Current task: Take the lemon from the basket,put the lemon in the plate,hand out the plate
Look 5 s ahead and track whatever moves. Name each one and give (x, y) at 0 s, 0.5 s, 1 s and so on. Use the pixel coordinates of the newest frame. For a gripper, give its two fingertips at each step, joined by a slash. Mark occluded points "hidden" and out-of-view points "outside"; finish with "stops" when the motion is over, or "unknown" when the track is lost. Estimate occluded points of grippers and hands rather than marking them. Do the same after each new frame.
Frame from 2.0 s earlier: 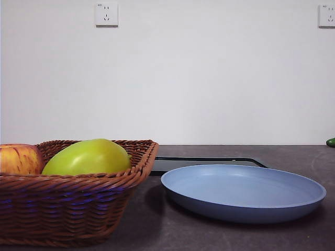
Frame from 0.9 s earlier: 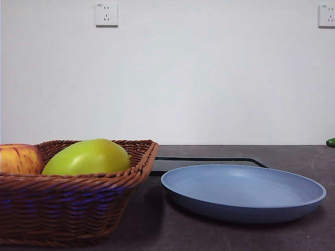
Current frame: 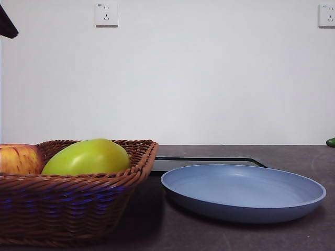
blue plate: (243, 193) (243, 193) (244, 192) (251, 161) (271, 89) (280, 72) (275, 87) (248, 114) (229, 116) (231, 118) (243, 135)
yellow lemon: hidden hidden hidden hidden hidden hidden hidden (175, 72) (232, 65) (233, 90) (247, 115)
left gripper: (0, 56)/(16, 36) (16, 42)/(37, 18) (16, 42)/(37, 19) (32, 50)/(53, 26) (70, 99)/(97, 80) (80, 155)/(111, 153) (81, 143)/(116, 142) (157, 79)/(198, 77) (212, 74)/(257, 64) (210, 94)/(254, 84) (190, 56)/(231, 34)
right gripper: outside (307, 145)/(334, 152) (290, 187)/(315, 194) (306, 150)/(310, 154) (327, 86)/(331, 91) outside outside (309, 109)/(312, 113) (290, 113)/(293, 118) (293, 115)/(296, 120) (303, 131)/(306, 135)

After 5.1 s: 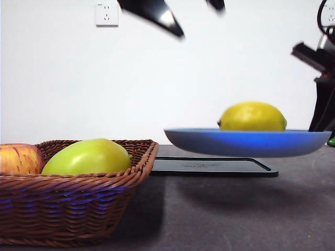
blue plate: (248, 142) (221, 133) (217, 156) (217, 159) stops
yellow lemon: (252, 122) (225, 121) (220, 147) (222, 151) (219, 150) stops
left gripper: (183, 37)/(222, 11) outside outside outside outside (69, 15)/(96, 0) (43, 30)/(65, 0) (38, 31)/(60, 0) (32, 32)/(53, 0) outside outside
right gripper: (307, 137)/(310, 141) (265, 131)/(267, 137) (253, 153)/(263, 159) (255, 113)/(272, 123) (266, 53)/(276, 60) outside (326, 31)/(334, 35) (326, 38)/(334, 42) stops

